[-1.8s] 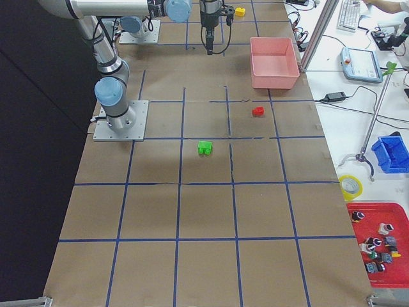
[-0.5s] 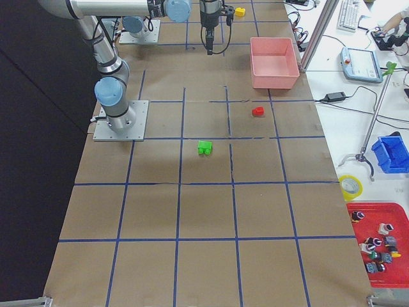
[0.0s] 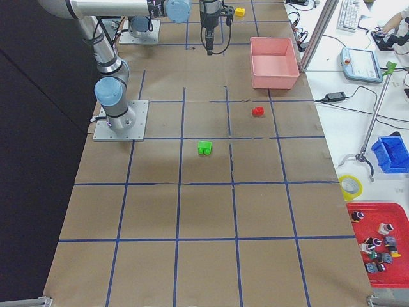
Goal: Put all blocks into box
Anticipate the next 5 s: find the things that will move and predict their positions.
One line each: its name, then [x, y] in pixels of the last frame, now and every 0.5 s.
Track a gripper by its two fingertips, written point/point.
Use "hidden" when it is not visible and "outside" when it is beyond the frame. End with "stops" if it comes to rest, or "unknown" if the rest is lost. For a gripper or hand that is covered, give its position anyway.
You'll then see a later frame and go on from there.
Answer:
robot's left gripper: outside outside outside outside/[206, 4] [216, 6]/[212, 12] [216, 11]/[212, 17] [214, 14]/[211, 19] [213, 15]/[210, 21] [213, 16]/[210, 21] [213, 16]/[210, 20] [217, 7]/[215, 12]
robot's right gripper: [211, 42]/[210, 55] [212, 45]/[211, 57] [215, 62]/[217, 76] [222, 88]/[225, 103] [225, 104]/[227, 119] [217, 124]/[221, 140] [212, 135]/[214, 151] [208, 138]/[209, 154] [207, 139]/[208, 155] [205, 140]/[206, 155] [203, 140]/[205, 155]

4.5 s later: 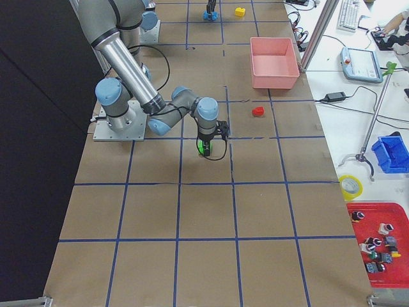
green block: [204, 148] [204, 147] [204, 147] [204, 146] [211, 143] [227, 129] [243, 115] [258, 92] [271, 63] [277, 52] [278, 55]
blue block: [210, 15] hidden hidden hidden [259, 10] [264, 30] [268, 50] [270, 58] stops
robot's left gripper: [213, 16]/[211, 20] [218, 6]/[215, 10] outside outside [258, 9]/[262, 12] [269, 32]/[274, 36] [272, 40]/[277, 45] [269, 22]/[276, 29] outside outside outside
robot's right gripper: [204, 140]/[206, 155] [203, 140]/[204, 155] [203, 143]/[204, 154] [204, 143]/[204, 153] [210, 140]/[210, 151] [224, 131]/[225, 142] [241, 112]/[243, 124] [261, 88]/[262, 99] [270, 59]/[270, 70] [278, 46]/[278, 56] [276, 43]/[275, 52]

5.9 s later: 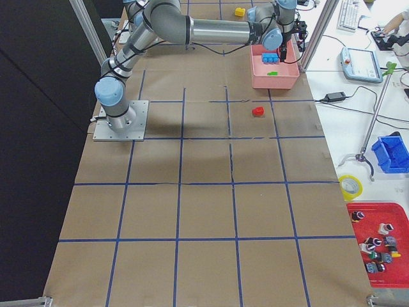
red block: [258, 111] [258, 111] [258, 111] [258, 111] [258, 111] [258, 111] [258, 111] [258, 111] [261, 106] [265, 100] [270, 89]
robot's left gripper: outside [241, 3]/[237, 9] [241, 9]/[237, 15] [242, 8]/[238, 14] [242, 10]/[239, 15] [242, 12]/[239, 16] [244, 8]/[242, 12] outside outside outside/[264, 1] [266, 22]/[270, 26]
robot's right gripper: [281, 49]/[282, 62] [282, 65]/[287, 77] [267, 82]/[272, 93] [260, 95]/[264, 107] [259, 101]/[263, 112] [260, 103]/[265, 114] [258, 105]/[262, 116] [258, 108]/[261, 116] [261, 109]/[263, 113] [265, 100]/[267, 105] [269, 93]/[271, 98]

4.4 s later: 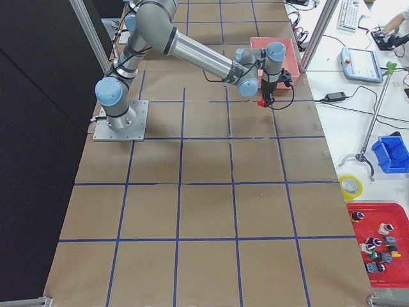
red block: [263, 102] [269, 92] [274, 82] [277, 67] hidden hidden hidden [265, 63] stops
robot's left gripper: outside [265, 16]/[269, 19] [267, 35]/[272, 39] [268, 36]/[274, 42] [267, 18]/[273, 25] outside/[255, 1] outside outside stops
robot's right gripper: [264, 102]/[266, 107] [268, 94]/[270, 100] [275, 83]/[277, 88] [277, 66]/[277, 72] [276, 55]/[275, 61] [274, 48]/[272, 54] [273, 40]/[270, 55] [271, 39]/[269, 54] [259, 31]/[260, 44] [234, 14]/[235, 27] [213, 26]/[213, 39]

